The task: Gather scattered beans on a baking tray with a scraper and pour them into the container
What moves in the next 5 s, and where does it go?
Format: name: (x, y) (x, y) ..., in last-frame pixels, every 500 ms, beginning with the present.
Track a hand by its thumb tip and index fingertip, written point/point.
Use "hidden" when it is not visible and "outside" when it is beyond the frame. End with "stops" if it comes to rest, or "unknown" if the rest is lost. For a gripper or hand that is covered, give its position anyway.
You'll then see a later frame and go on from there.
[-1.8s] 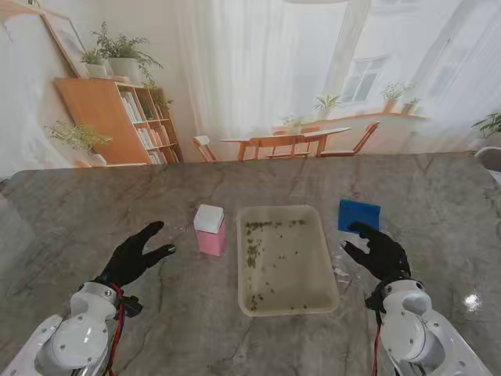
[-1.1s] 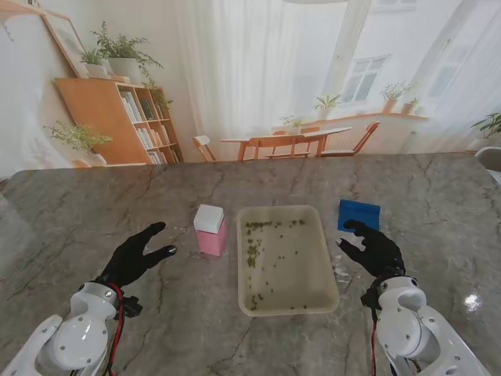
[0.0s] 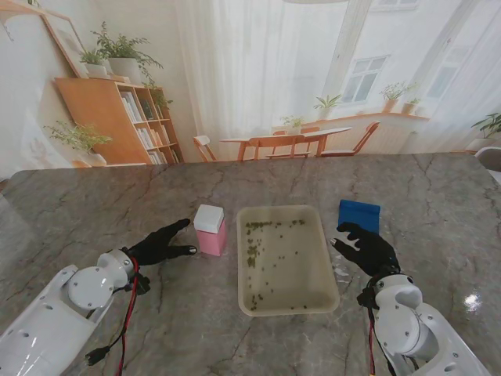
pink square bottle: (211, 234) (211, 234) (212, 234) (212, 233) (214, 233) (217, 235) (219, 233) (220, 231) (218, 221) (225, 225) (232, 229)
white square lid: (208, 219) (208, 219) (209, 218) (209, 218) (213, 218) (218, 220) (220, 216) (221, 212) (222, 204) (232, 209) (242, 214)
left robot hand: (195, 250)/(189, 221) (199, 245)/(196, 214) (204, 241)/(200, 212) (206, 240)/(200, 214) (210, 242)/(203, 216) (215, 247)/(209, 216) (218, 245)/(211, 214) (221, 243)/(212, 212) (218, 237)/(208, 200) (226, 242)/(218, 203) (233, 248)/(227, 206)
right robot hand: (332, 241)/(337, 229) (330, 241)/(335, 229) (329, 241)/(333, 230) (328, 240)/(332, 231) (330, 239)/(334, 232) (331, 239)/(335, 233) (332, 238)/(337, 233) (333, 235)/(339, 230) (332, 226)/(337, 216) (299, 229)/(299, 208) (266, 233)/(261, 200)

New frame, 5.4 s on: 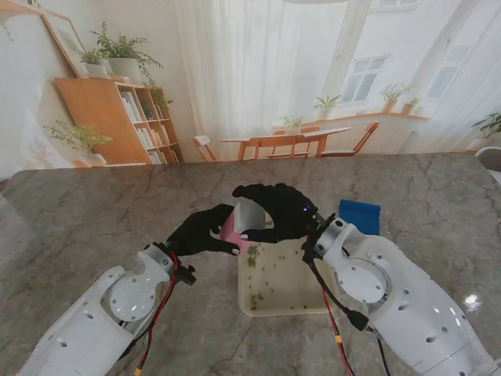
right robot hand: (242, 236)/(233, 193) (247, 239)/(230, 205) (245, 233)/(229, 207) (233, 215)/(229, 184) (227, 233)/(227, 201) (236, 236)/(222, 208) (235, 233)/(218, 202) (228, 225)/(213, 185) (228, 237)/(224, 192) (243, 234)/(223, 201) (247, 233)/(220, 211)

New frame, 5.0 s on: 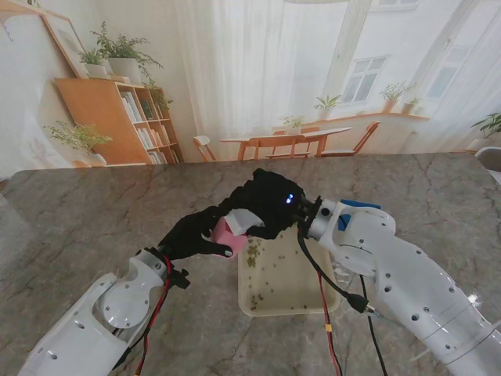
pink square bottle: (231, 236) (230, 237) (230, 237) (229, 237) (229, 236) (229, 234) (229, 233) (226, 231) (219, 228) (213, 227) (210, 226)
white square lid: (243, 219) (242, 219) (240, 219) (239, 218) (241, 216) (241, 214) (244, 208) (276, 198) (333, 203) (366, 242) (372, 280)
left robot hand: (231, 253)/(225, 210) (231, 254)/(224, 210) (231, 255)/(224, 211) (230, 255)/(224, 211) (230, 254)/(223, 211) (229, 251)/(222, 209) (229, 251)/(223, 210) (226, 250)/(219, 208) (219, 248)/(210, 206) (213, 246)/(203, 206) (211, 246)/(200, 206)
right robot hand: (247, 233)/(220, 211) (238, 220)/(225, 192) (228, 221)/(225, 188) (227, 231)/(221, 200) (234, 233)/(219, 205) (235, 232)/(220, 204) (236, 226)/(226, 203) (266, 214)/(260, 193) (323, 218)/(319, 197) (356, 252)/(352, 233) (359, 286)/(356, 269)

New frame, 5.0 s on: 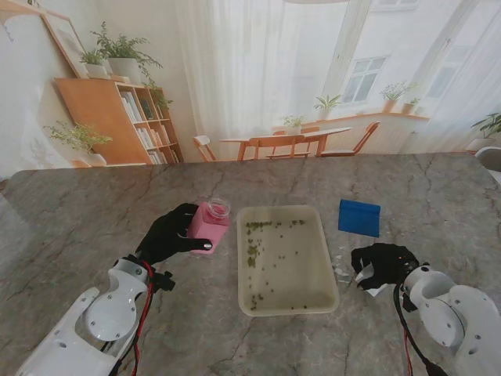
pink square bottle: (210, 226) (209, 226) (209, 226) (209, 227) (210, 231) (214, 235) (214, 237) (207, 241) (208, 245) stops
left robot hand: (211, 246)/(200, 206) (210, 246)/(199, 206) (210, 246)/(199, 206) (210, 245)/(199, 207) (211, 248)/(202, 213) (215, 251)/(207, 218) (214, 254)/(207, 219) (208, 259)/(198, 226) (207, 262)/(199, 231) (202, 266)/(193, 232) (186, 272)/(180, 231)
right robot hand: (359, 286)/(356, 269) (358, 284)/(352, 268) (355, 281)/(350, 256) (347, 248)/(350, 221) (330, 216)/(341, 189) (315, 225)/(326, 204) (315, 224)/(325, 206) (315, 226)/(325, 208) (315, 226)/(325, 210) stops

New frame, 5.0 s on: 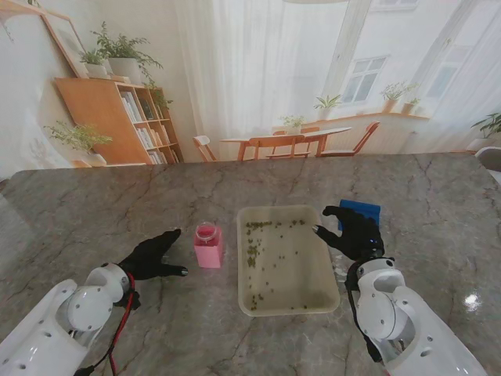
blue scraper: (359, 218) (359, 218) (359, 218) (359, 218) (359, 218) (359, 218) (359, 218) (357, 219) (356, 223) (355, 226) (352, 227)
left robot hand: (186, 272)/(180, 231) (171, 250)/(159, 214) (198, 247)/(192, 208) (216, 249)/(211, 210) (226, 249)/(224, 211) (232, 246)/(231, 211) stops
right robot hand: (314, 228)/(323, 212) (328, 227)/(334, 206) (342, 220)/(345, 191) (345, 219)/(342, 184) (349, 222)/(342, 187) (353, 223)/(348, 192) (351, 225)/(345, 195) (350, 228)/(344, 197) (349, 231)/(346, 197) (348, 234)/(345, 197) (342, 231)/(339, 202)

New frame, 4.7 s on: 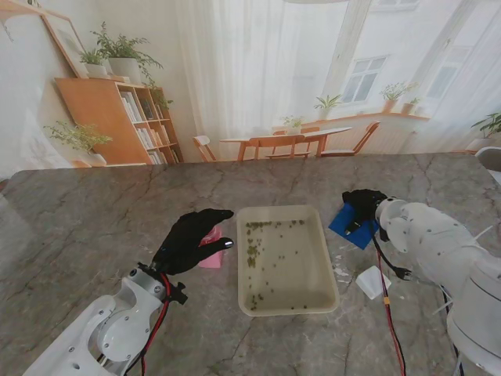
blue scraper: (354, 226) (350, 227) (341, 226) (326, 215) (311, 204) (283, 212) (273, 220) (273, 223) (275, 226) (278, 225) (281, 220)
left robot hand: (232, 244)/(233, 213) (230, 244)/(230, 213) (227, 244)/(227, 212) (224, 244)/(224, 213) (222, 245)/(222, 214) (219, 246)/(219, 215) (216, 245)/(216, 214) (216, 245)/(217, 214) (218, 245)/(218, 214) stops
right robot hand: (346, 232)/(344, 197) (338, 230)/(334, 204) (325, 226)/(322, 203) (312, 215)/(305, 194) (299, 205)/(288, 185) (270, 215)/(256, 196) (259, 223)/(243, 213) (261, 227)/(246, 215) (266, 230)/(252, 213) (270, 230)/(257, 210) (274, 226)/(265, 206)

